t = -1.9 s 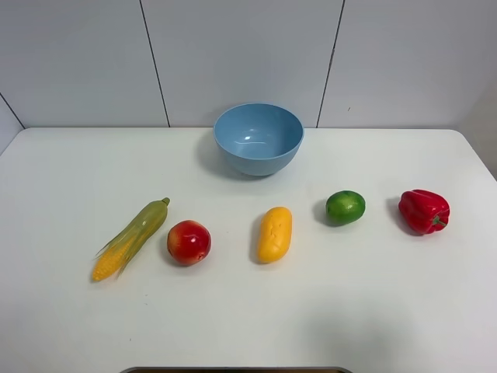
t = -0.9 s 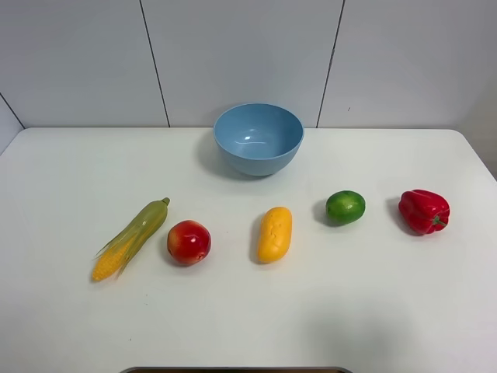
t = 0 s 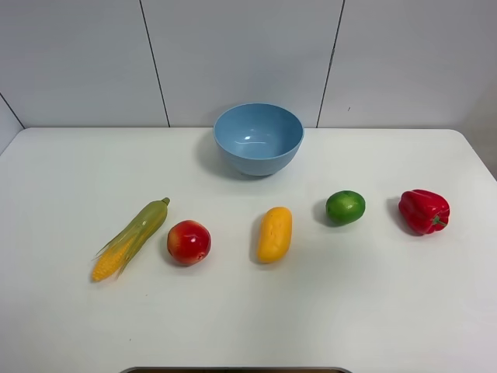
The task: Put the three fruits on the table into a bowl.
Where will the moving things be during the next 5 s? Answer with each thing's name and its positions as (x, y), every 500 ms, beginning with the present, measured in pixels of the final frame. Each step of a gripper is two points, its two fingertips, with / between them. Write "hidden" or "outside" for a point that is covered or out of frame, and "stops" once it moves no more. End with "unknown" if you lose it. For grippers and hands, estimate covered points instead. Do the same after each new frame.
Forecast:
green lime: (346, 207) (346, 207) (346, 207) (346, 207) (346, 207) (346, 207) (346, 207) (346, 207) (345, 209) (345, 204) (347, 196)
right gripper: outside outside outside (397, 175)/(399, 136) (381, 193)/(380, 153) (366, 211)/(362, 170) (357, 217)/(352, 178) (354, 226)/(348, 188) (351, 232)/(346, 194) (350, 227)/(345, 191) (351, 216)/(347, 183)

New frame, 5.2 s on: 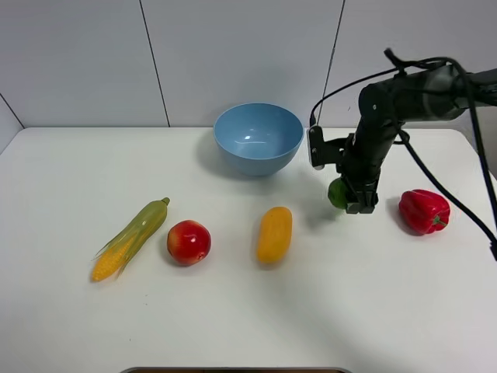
green lime: (347, 193) (361, 120) (297, 64) (280, 83) (267, 101) (263, 118) (263, 132) (263, 147) (259, 147) (255, 145) (253, 145)
right gripper: (351, 212)/(347, 180) (355, 147)/(362, 109) (287, 92)/(305, 60) (266, 110)/(288, 81) (251, 127)/(275, 101) (245, 137)/(272, 112) (240, 138)/(274, 112) (236, 139)/(276, 113) (225, 124)/(276, 111) (213, 107)/(275, 108) (231, 135)/(297, 145)

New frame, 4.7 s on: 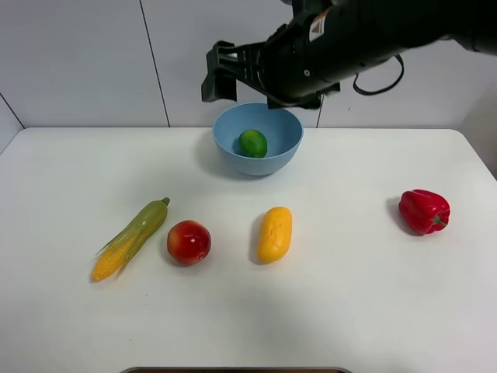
right gripper: (208, 99)/(275, 106) (240, 152)/(306, 164) (262, 190)/(328, 205) (258, 208)/(321, 221) (257, 219)/(316, 231) (258, 225)/(314, 236) (262, 225)/(316, 235) (256, 228)/(307, 238) (255, 232)/(304, 242) (261, 232)/(295, 239) (261, 228)/(295, 235)

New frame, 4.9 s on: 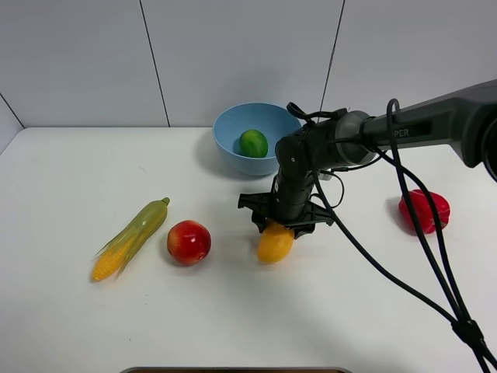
yellow mango: (277, 235) (278, 202) (284, 131) (288, 69) (281, 52) (258, 90) (253, 115) (250, 123) (245, 132) (239, 140) (236, 145)
right gripper: (261, 232)/(295, 239) (260, 201)/(295, 208) (266, 132)/(302, 135) (271, 72)/(306, 72) (265, 60)/(298, 56) (243, 98)/(273, 92) (238, 124)/(266, 117) (237, 131)/(264, 123) outside outside outside

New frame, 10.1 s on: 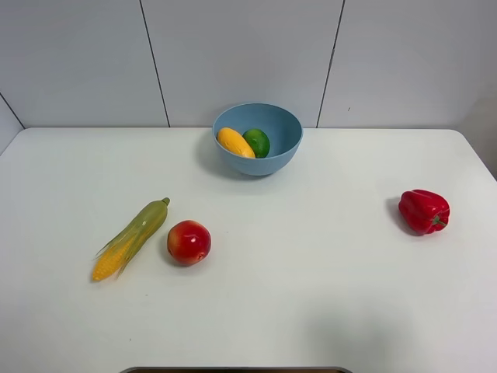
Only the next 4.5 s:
left gripper: outside outside (49, 147)/(19, 128) (118, 164)/(76, 139) (161, 197)/(121, 168) (192, 214)/(152, 184) (202, 231)/(163, 200) (205, 248)/(165, 216) (209, 256)/(170, 224) (211, 263)/(173, 230)

